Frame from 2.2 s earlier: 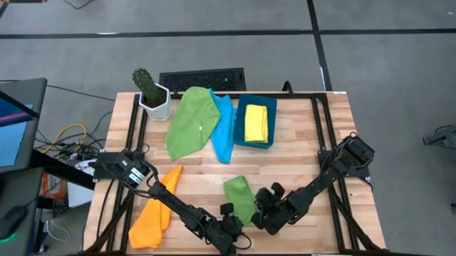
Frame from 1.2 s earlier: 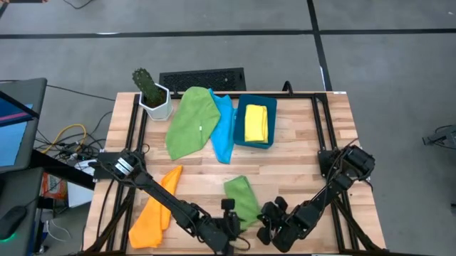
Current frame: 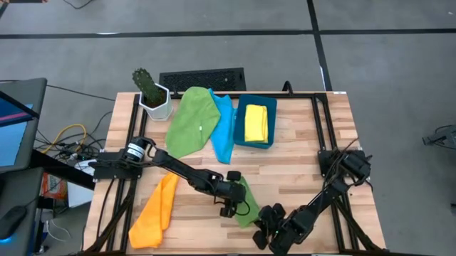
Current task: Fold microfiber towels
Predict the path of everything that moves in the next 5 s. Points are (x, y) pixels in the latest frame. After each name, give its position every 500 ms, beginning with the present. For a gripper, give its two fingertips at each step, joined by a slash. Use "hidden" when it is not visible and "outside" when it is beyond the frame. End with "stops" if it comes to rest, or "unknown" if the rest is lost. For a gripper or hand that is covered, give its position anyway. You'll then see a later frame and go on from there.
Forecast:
folded green towel: (242, 201) (242, 201) (242, 201) (242, 201) (242, 201) (240, 198) (235, 179) (247, 144) (250, 133) (254, 122) (256, 133)
robot's left gripper: (242, 195)/(241, 201) (244, 177)/(244, 184) (211, 171)/(209, 178) (187, 180)/(186, 187) (183, 180)/(182, 187) (181, 181)/(181, 188) (175, 184)/(174, 192) (167, 166)/(166, 174) (166, 133)/(168, 140) (164, 121)/(167, 127) (165, 124)/(167, 130)
robot's right gripper: (255, 224)/(256, 223) (261, 227)/(261, 226) (238, 188)/(238, 186) (228, 189)/(227, 176) (237, 188)/(234, 176) (239, 190)/(239, 189) (236, 168)/(236, 168) (249, 133)/(250, 132) (261, 102)/(261, 101) (261, 108)/(261, 107) (259, 120)/(259, 119)

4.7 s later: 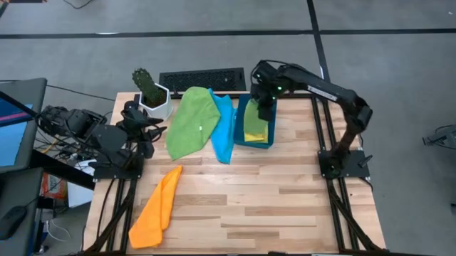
folded green towel: (255, 118) (257, 144) (258, 136) (258, 129) (258, 127) (258, 124) stops
robot's left gripper: (164, 121)/(167, 127) (164, 124)/(167, 130) (164, 126)/(167, 132) (164, 124)/(166, 130) (163, 124)/(166, 130) (163, 124)/(166, 129) (163, 124)/(166, 130) (162, 123)/(166, 130) (165, 139)/(168, 146) (172, 152)/(174, 159) (171, 147)/(173, 155)
robot's right gripper: (258, 110)/(258, 109) (260, 132)/(260, 131) (260, 124)/(260, 123) (259, 114)/(259, 113) (260, 112)/(260, 112) (259, 114)/(259, 113) (258, 111)/(259, 108) (259, 106)/(263, 97) (247, 108)/(249, 101) (243, 149)/(244, 140) (240, 166)/(241, 158)

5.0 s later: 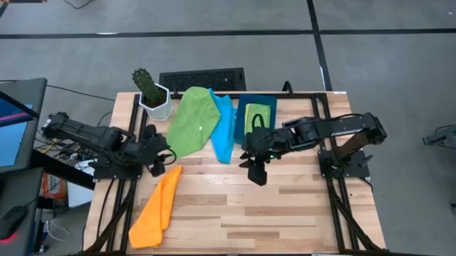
green towel with white tag: (192, 124) (192, 124) (192, 124) (192, 124) (192, 124) (192, 124) (193, 123) (193, 123) (194, 126) (192, 139) (187, 157)
robot's left gripper: (171, 147)/(173, 155) (180, 148)/(182, 154) (175, 152)/(179, 156) (170, 156)/(173, 160) (172, 158)/(177, 165) (176, 154)/(180, 162) (173, 153)/(177, 161) (174, 158)/(176, 162) (181, 162)/(181, 162) (178, 183)/(178, 183) (166, 203)/(166, 203)
robot's right gripper: (240, 166)/(241, 158) (237, 151)/(238, 144) (238, 147)/(239, 139) (240, 147)/(240, 139) (240, 147)/(240, 140) (240, 147)/(240, 140) (240, 145)/(240, 138) (240, 145)/(241, 138) (231, 149)/(231, 143) (214, 154)/(213, 148) (207, 165)/(206, 159)

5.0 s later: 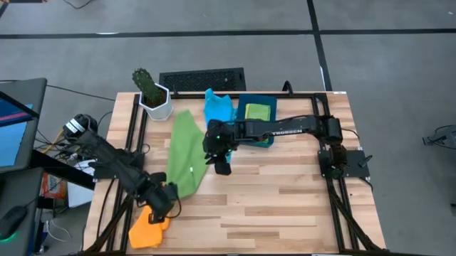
green towel with white tag: (187, 157) (185, 159) (185, 158) (185, 158) (187, 156) (194, 155) (202, 155) (209, 138) (214, 112) (218, 101) (222, 90)
robot's left gripper: (166, 203)/(166, 203) (167, 201)/(167, 201) (167, 201)/(167, 201) (168, 200)/(168, 200) (168, 200)/(168, 200) (170, 198)/(170, 198) (174, 194)/(174, 194) (177, 140)/(177, 140) (175, 108)/(175, 108) (172, 109)/(172, 109) (177, 84)/(177, 84)
robot's right gripper: (207, 165)/(206, 159) (195, 164)/(194, 158) (193, 169)/(192, 162) (197, 168)/(196, 164) (195, 161)/(194, 159) (200, 146)/(200, 145) (214, 134)/(214, 133) (237, 94)/(237, 93) (249, 95)/(250, 94) (256, 99)/(256, 98) (257, 81)/(257, 81)

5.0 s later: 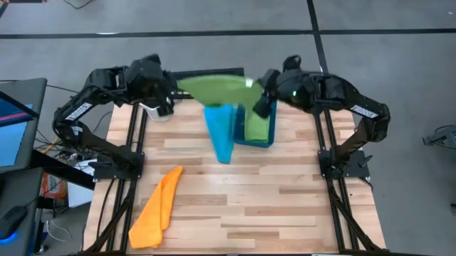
green towel with white tag: (222, 90) (214, 164) (219, 90) (220, 91) (226, 111) (226, 144) (228, 103) (214, 97) (224, 158) (223, 175) (222, 193)
robot's left gripper: (177, 84)/(177, 84) (175, 150)/(175, 150) (178, 69)/(178, 70) (181, 106)/(181, 106) (180, 90)/(180, 90) (172, 146)/(172, 146) (174, 78)/(174, 78) (167, 86)/(167, 86) (174, 163)/(174, 163) (174, 205)/(174, 205) (175, 207)/(175, 207)
robot's right gripper: (257, 81)/(257, 81) (257, 139)/(257, 138) (258, 98)/(258, 97) (258, 112)/(259, 112) (257, 107)/(257, 107) (255, 147)/(255, 146) (261, 72)/(262, 71) (262, 96)/(262, 95) (252, 178)/(252, 177) (240, 219)/(241, 218) (241, 231)/(242, 231)

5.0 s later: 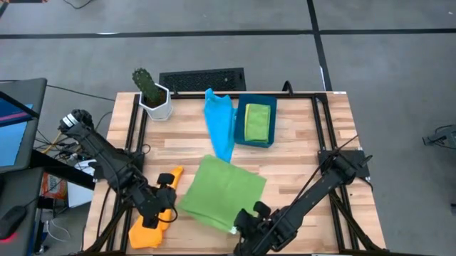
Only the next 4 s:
robot's left gripper: (175, 207)/(175, 207) (186, 183)/(186, 183) (193, 167)/(193, 167) (196, 162)/(196, 162) (199, 161)/(199, 161) (202, 156)/(202, 156) (205, 153)/(205, 153) (206, 153)/(206, 153) (207, 153)/(207, 159)
robot's right gripper: (241, 231)/(242, 231) (249, 220)/(249, 219) (251, 204)/(251, 204) (253, 199)/(253, 198) (253, 201)/(254, 200) (255, 197)/(255, 195) (253, 190)/(254, 188) (256, 187)/(257, 185) (254, 184)/(258, 178)

